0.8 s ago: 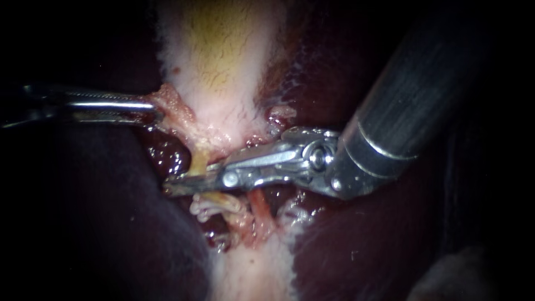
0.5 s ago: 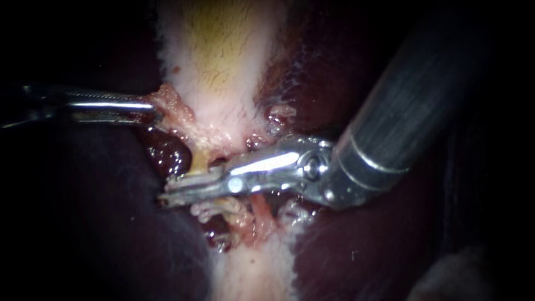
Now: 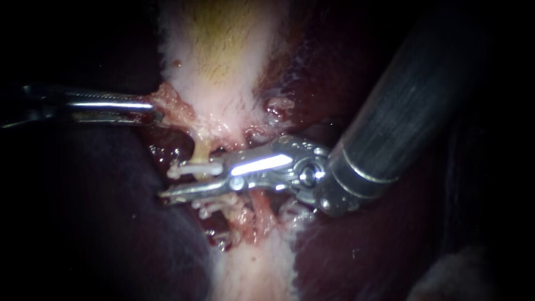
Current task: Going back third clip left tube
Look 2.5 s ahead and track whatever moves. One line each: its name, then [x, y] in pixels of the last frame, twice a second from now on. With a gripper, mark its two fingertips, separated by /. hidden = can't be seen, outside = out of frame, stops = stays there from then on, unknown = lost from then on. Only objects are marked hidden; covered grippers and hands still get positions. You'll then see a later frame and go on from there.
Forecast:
white surgical clip: [196, 170] [215, 155] [212, 157] [211, 158] [213, 158] [216, 158]
right gripper: [173, 166]/[160, 196] [194, 147]/[182, 183] [213, 141]/[202, 182] [253, 143]/[252, 191] [289, 141]/[290, 190] [318, 140]/[319, 189]

